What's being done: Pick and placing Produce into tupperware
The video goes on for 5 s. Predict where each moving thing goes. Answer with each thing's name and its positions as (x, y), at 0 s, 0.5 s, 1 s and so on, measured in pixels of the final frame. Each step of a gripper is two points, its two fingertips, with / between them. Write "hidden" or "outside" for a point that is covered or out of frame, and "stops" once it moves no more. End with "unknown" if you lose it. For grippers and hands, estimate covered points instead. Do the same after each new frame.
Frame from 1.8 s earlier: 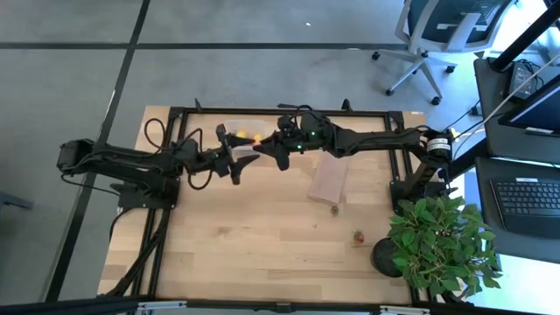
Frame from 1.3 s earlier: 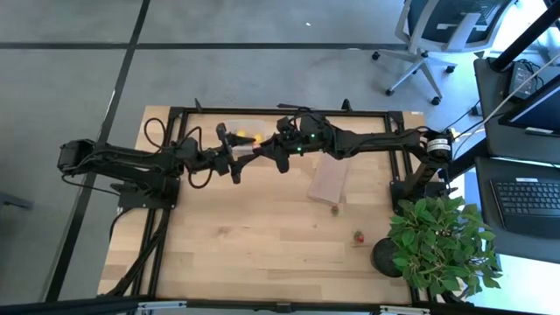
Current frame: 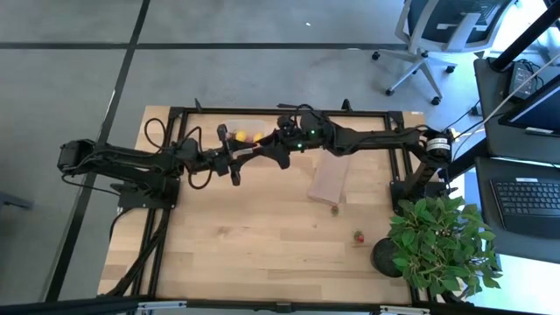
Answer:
pinkish red strawberry: (255, 147) (247, 128) (240, 132) hidden hidden hidden hidden (230, 138) stops
robot's left gripper: (258, 145)/(259, 151) (249, 123)/(252, 128) (239, 128)/(243, 133) (235, 129)/(239, 133) (239, 134)/(245, 141) (254, 137)/(259, 147) (262, 150)/(260, 160) (257, 155)/(248, 169) stops
robot's right gripper: (254, 152)/(255, 145) (262, 146)/(264, 139) (264, 148)/(267, 140) (270, 174)/(271, 162) (298, 199)/(305, 186) (319, 210)/(331, 201) (326, 217)/(340, 209) (324, 220)/(338, 214) (327, 217)/(338, 212) (328, 219)/(338, 213) (324, 214)/(334, 208)

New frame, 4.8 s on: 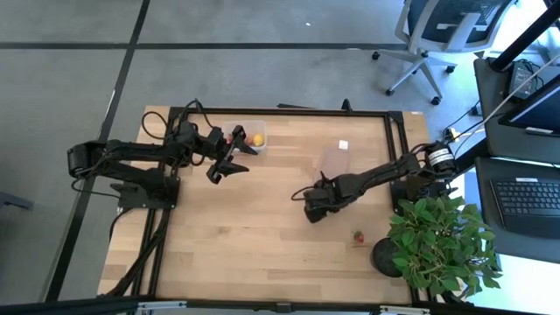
robot's right gripper: (321, 214)/(332, 209) (319, 214)/(330, 209) (312, 212)/(322, 207) (312, 211)/(322, 205) (311, 209)/(321, 203) (311, 208)/(321, 202) (315, 206)/(319, 204) (314, 207)/(315, 207) (312, 210)/(314, 209) (312, 206)/(314, 205) (311, 200)/(313, 199)

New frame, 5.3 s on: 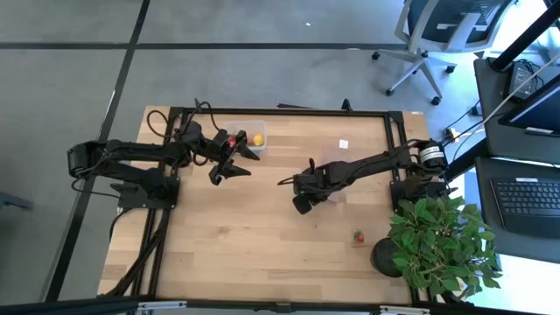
robot's left gripper: (259, 159)/(251, 173) (260, 160)/(251, 173) (259, 160)/(251, 173) (260, 160)/(251, 173) (260, 159)/(252, 172) (260, 159)/(252, 172) (260, 159)/(252, 172) (260, 159)/(252, 172) (260, 159)/(252, 172) (243, 154)/(231, 168) (215, 152)/(201, 169)
robot's right gripper: (311, 200)/(313, 198) (311, 199)/(311, 199) (308, 198)/(309, 198) (307, 199)/(310, 196) (304, 193)/(308, 191) (305, 198)/(309, 195) (308, 202)/(312, 199) (308, 204)/(312, 201) (310, 202)/(310, 201) (289, 182)/(289, 182) (259, 132)/(259, 132)

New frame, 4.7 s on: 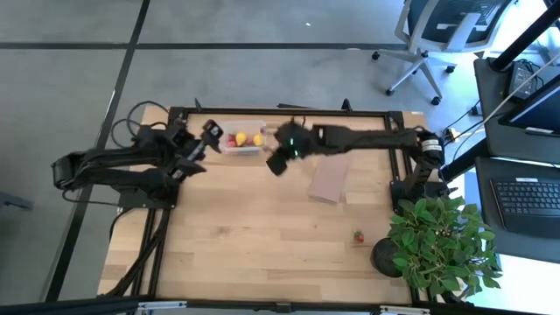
robot's left gripper: (221, 152)/(207, 168) (221, 153)/(207, 169) (222, 153)/(209, 169) (224, 153)/(210, 169) (230, 154)/(217, 170) (242, 151)/(233, 166) (244, 147)/(236, 161) (245, 143)/(238, 157) stops
robot's right gripper: (274, 153)/(274, 153) (259, 136)/(259, 136) (257, 138)/(258, 137) (259, 148)/(265, 141) (296, 173)/(303, 161) (344, 215)/(353, 204) (356, 243)/(365, 232) (352, 247)/(361, 236) (349, 246)/(362, 232) (352, 248)/(364, 235) (353, 247)/(363, 237)

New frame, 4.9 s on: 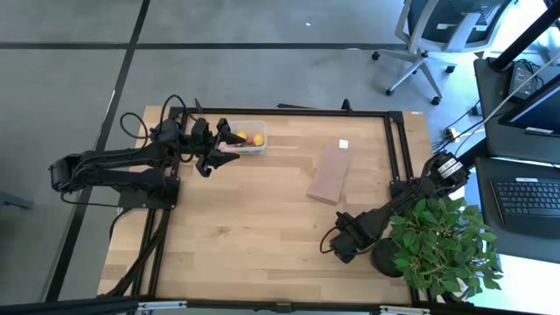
red strawberry with green leaves: hidden hidden hidden hidden hidden (254, 129) (252, 130) (249, 133) (247, 134) (246, 133) (243, 125)
robot's left gripper: (246, 141)/(240, 155) (246, 141)/(240, 155) (246, 141)/(240, 155) (245, 144)/(238, 158) (241, 116)/(245, 133) (248, 123)/(253, 140) (250, 121)/(255, 138) (251, 124)/(256, 141) (252, 127)/(256, 139) (253, 129)/(255, 138) (250, 120)/(254, 128)
robot's right gripper: (353, 247)/(364, 236) (354, 246)/(360, 240) (340, 254)/(344, 248) (283, 201)/(285, 195) (256, 134)/(259, 128) (252, 133)/(255, 127) (249, 137)/(252, 131) (245, 139)/(247, 134) (244, 141)/(246, 135) (244, 141)/(246, 135) (253, 142)/(259, 131)

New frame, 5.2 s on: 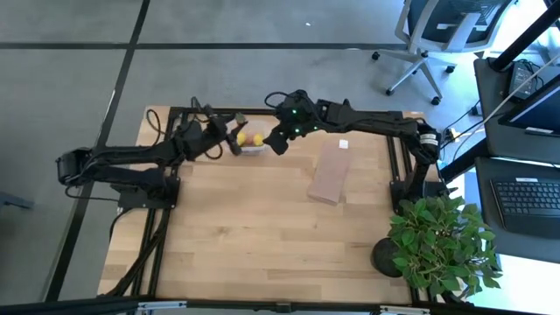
red strawberry with green leaves: (241, 119) (243, 125) hidden hidden (247, 144) stops
robot's left gripper: (243, 114)/(247, 120) (243, 124)/(247, 128) (248, 139)/(252, 143) (248, 138)/(254, 144) (254, 114)/(258, 123) (212, 127)/(214, 137) (209, 137)/(210, 147) (216, 141)/(218, 148) stops
robot's right gripper: (263, 143)/(271, 132) (262, 141)/(271, 131) (262, 148)/(271, 138) (263, 149)/(272, 139) (281, 137)/(289, 122) (329, 146)/(335, 129) (353, 156)/(356, 141) (359, 165)/(360, 149) (362, 168)/(362, 151) (362, 159)/(365, 143) (358, 161)/(363, 145)

